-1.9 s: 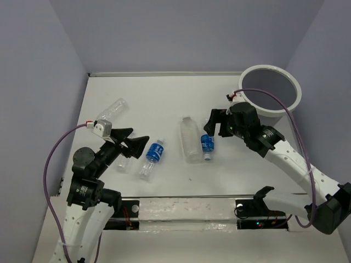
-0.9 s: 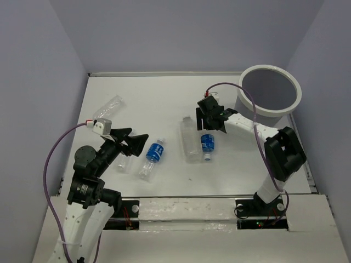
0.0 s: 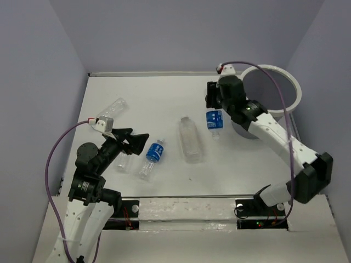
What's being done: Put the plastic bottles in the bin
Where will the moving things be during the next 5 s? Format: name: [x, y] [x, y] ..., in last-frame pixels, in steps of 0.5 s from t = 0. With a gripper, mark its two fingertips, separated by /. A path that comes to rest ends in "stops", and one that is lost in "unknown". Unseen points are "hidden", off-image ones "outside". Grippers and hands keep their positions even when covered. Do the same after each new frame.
small blue-label bottle with white cap: [214, 113] [272, 65] [260, 97] [265, 100] [267, 101] [267, 101] [265, 100] hidden hidden [269, 102] [269, 102]
large clear bottle: [190, 140] [190, 140] [190, 140] [190, 140] [191, 140] [193, 139] [251, 60] [276, 72] [263, 88] [261, 90] [261, 90]
robot's right gripper: [207, 97]/[218, 96] [283, 42]/[296, 47] [263, 55]/[284, 61] [183, 122]/[199, 116] [181, 131]/[197, 126] [182, 135]/[197, 130] [223, 52]/[245, 53] [274, 64]/[294, 71] [274, 56]/[296, 67] [173, 128]/[190, 127] [150, 147]/[166, 147]

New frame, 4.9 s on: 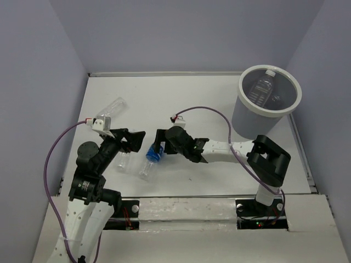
small blue-label bottle with blue-topped cap: [152, 159] [158, 161] [210, 126] [273, 82] hidden [272, 101] [272, 101] [272, 101] [272, 101] [272, 101] hidden
slim clear bottle with white cap: [125, 152] [125, 152] [125, 152] [125, 152] [125, 152] [125, 152] [125, 152] [128, 151] [153, 136] [225, 93] [273, 67]
robot's left gripper: [128, 128]/[144, 131] [128, 128]/[144, 131] [128, 129]/[144, 132] [129, 129]/[146, 133] [131, 130]/[147, 134] [122, 129]/[139, 129] [100, 133]/[117, 124] [102, 133]/[119, 125] [103, 133]/[120, 125] stops
robot's right gripper: [153, 145]/[169, 145] [154, 148]/[163, 149] [227, 75]/[240, 79] [297, 55]/[312, 60] [285, 64]/[309, 70] [194, 99]/[213, 97] [131, 145]/[147, 143] [121, 143]/[137, 142] [143, 144]/[152, 144] [252, 66]/[264, 72] [261, 65]/[274, 68]

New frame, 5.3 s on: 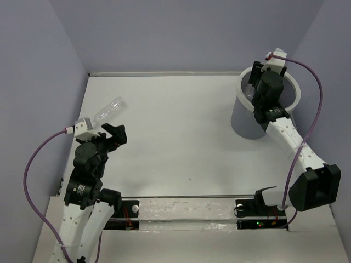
slim clear bottle with white cap: [262, 77] hidden [272, 93] [276, 96] stops
slim clear bottle with blue-topped cap: [110, 112] [110, 112] [110, 112] hidden hidden [112, 107] [137, 113] [177, 123] [186, 134] [224, 103] [276, 63]
robot's left gripper: [105, 132]/[123, 125] [108, 131]/[126, 123] [108, 109]/[127, 104] [104, 102]/[122, 103] [94, 112]/[111, 113] [102, 111]/[114, 111] [131, 108]/[143, 108] [175, 137]/[184, 142] [185, 141]/[192, 149] [179, 136]/[189, 146] [150, 130]/[166, 139]
robot's right gripper: [259, 69]/[275, 72] [253, 78]/[273, 80] [225, 91]/[241, 88] [190, 129]/[202, 123] [186, 131]/[198, 125] [184, 132]/[196, 126] [189, 127]/[201, 121] [190, 114]/[203, 110] [183, 120]/[194, 118] [200, 97]/[207, 96] [284, 42]/[298, 47]

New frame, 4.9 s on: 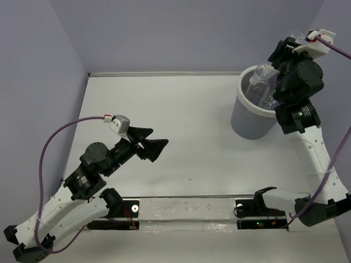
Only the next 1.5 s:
slim clear bottle with blue-topped cap: [276, 58] [273, 81] hidden [274, 101]
robot's left gripper: [153, 129]/[168, 139] [142, 132]/[158, 141] [141, 133]/[158, 141] [143, 133]/[160, 139]
robot's right gripper: [281, 40]/[295, 45] [276, 70]/[288, 73] [266, 75]/[288, 81] [266, 67]/[287, 74]

